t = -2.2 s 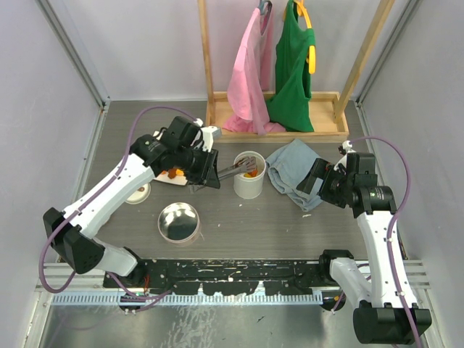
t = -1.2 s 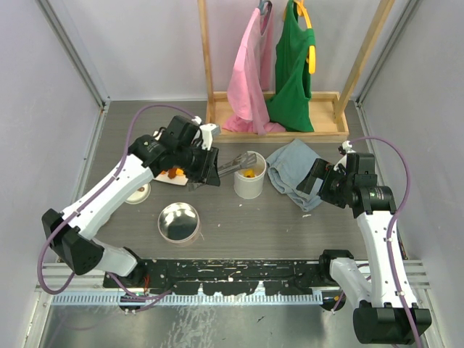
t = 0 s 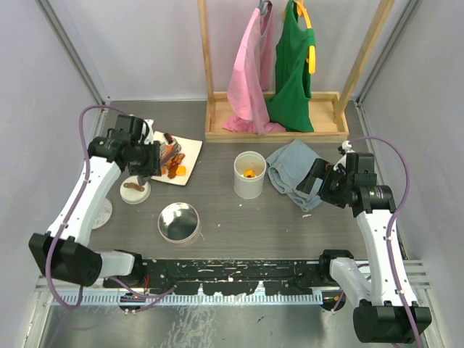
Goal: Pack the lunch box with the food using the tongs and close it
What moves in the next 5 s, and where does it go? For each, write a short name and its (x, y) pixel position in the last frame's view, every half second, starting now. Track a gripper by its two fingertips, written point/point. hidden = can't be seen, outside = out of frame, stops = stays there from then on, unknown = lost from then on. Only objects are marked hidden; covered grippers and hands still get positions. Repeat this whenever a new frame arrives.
metal tongs: (160, 160) (159, 160) (157, 161) (157, 160) (157, 162) (157, 163) (156, 164) (159, 163) (164, 162) (173, 161) (191, 164)
orange fried food piece: (166, 152) (166, 152) (166, 152) (166, 151) (167, 151) (167, 150) (167, 150) (171, 149) (178, 147) (190, 146) (216, 147)
robot's left gripper: (149, 173)/(160, 173) (145, 170)/(156, 171) (142, 170)/(154, 171) (142, 169)/(154, 170) (144, 172)/(154, 174) (144, 177)/(154, 179) (145, 174)/(153, 176) (145, 175)/(153, 176) (152, 176)/(159, 176) (161, 171)/(169, 171) (183, 176)/(190, 177)

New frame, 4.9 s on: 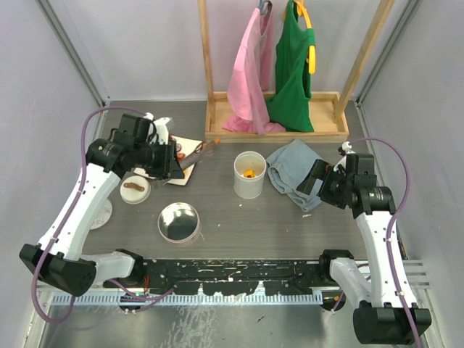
metal tongs: (185, 162) (218, 169) (222, 173) (213, 167) (205, 161) (194, 155) (181, 154) (170, 154) (158, 154) (157, 156) (156, 158)
orange fried food piece: (208, 146) (249, 154) (250, 163) (250, 167) (250, 171) stops
robot's left gripper: (176, 175)/(183, 175) (203, 179)/(209, 183) (207, 182)/(214, 187) (208, 183)/(216, 188) (207, 179)/(216, 185) (178, 166)/(188, 171) (152, 165)/(164, 167) (143, 169)/(155, 169) (144, 162)/(155, 164) (143, 162)/(154, 164) (146, 165)/(154, 167)

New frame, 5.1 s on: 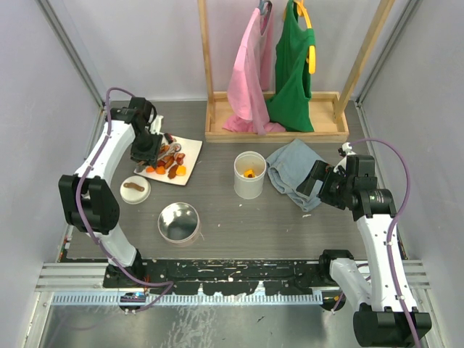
metal tongs: (156, 158) (153, 157) (153, 161) (155, 162) (154, 162) (153, 159) (164, 154) (179, 155) (198, 164) (212, 172) (217, 170)
curved orange shrimp: (167, 157) (169, 152) (168, 151) (167, 152) (166, 151) (166, 148) (186, 142) (206, 144) (229, 156) (245, 165) (248, 164)
robot's left gripper: (146, 166)/(154, 167) (145, 166)/(153, 167) (145, 171)/(152, 172) (148, 172)/(156, 173) (148, 171)/(154, 172) (148, 169)/(154, 169) (155, 162)/(161, 162) (174, 165)/(179, 166) (188, 174)/(193, 176) (199, 182)/(204, 184) (205, 178)/(210, 180)

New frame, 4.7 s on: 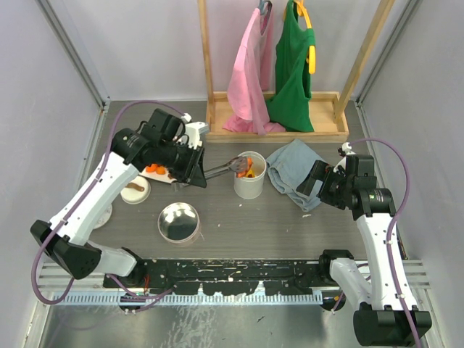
metal tongs: (213, 173) (220, 168) (217, 166) (215, 163) (213, 161) (210, 158) (182, 152) (154, 151) (146, 158) (141, 168) (141, 170)
curved orange shrimp: (245, 166) (251, 162) (252, 165) (253, 168) (255, 171) stops
robot's left gripper: (201, 182)/(206, 184) (209, 178)/(214, 180) (216, 181)/(221, 183) (216, 182)/(222, 184) (215, 181)/(222, 183) (202, 172)/(209, 174) (170, 162)/(178, 163) (146, 161)/(155, 160) (130, 168)/(139, 166) (133, 181)/(143, 179) (133, 182)/(144, 179)

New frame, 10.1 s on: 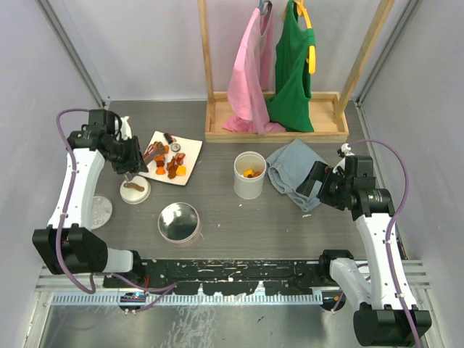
metal tongs: (144, 161) (172, 149) (198, 161) (210, 167) (220, 171) (222, 170) (225, 168) (208, 155) (184, 147) (159, 148) (153, 148)
orange salmon slice: (159, 154) (197, 136) (229, 152) (239, 160) (249, 167) (250, 167) (251, 174) stops
reddish-brown meat slice: (153, 148) (190, 130) (220, 146) (231, 153) (241, 159) (241, 159) (248, 173) stops
robot's left gripper: (139, 172)/(147, 170) (166, 160)/(173, 160) (189, 171)/(195, 173) (205, 181)/(211, 184) (209, 179)/(215, 182) (211, 179)/(218, 181) (212, 177)/(220, 180) (204, 168)/(211, 171) (168, 156)/(177, 158) (146, 161)/(156, 160) (149, 165)/(159, 163)

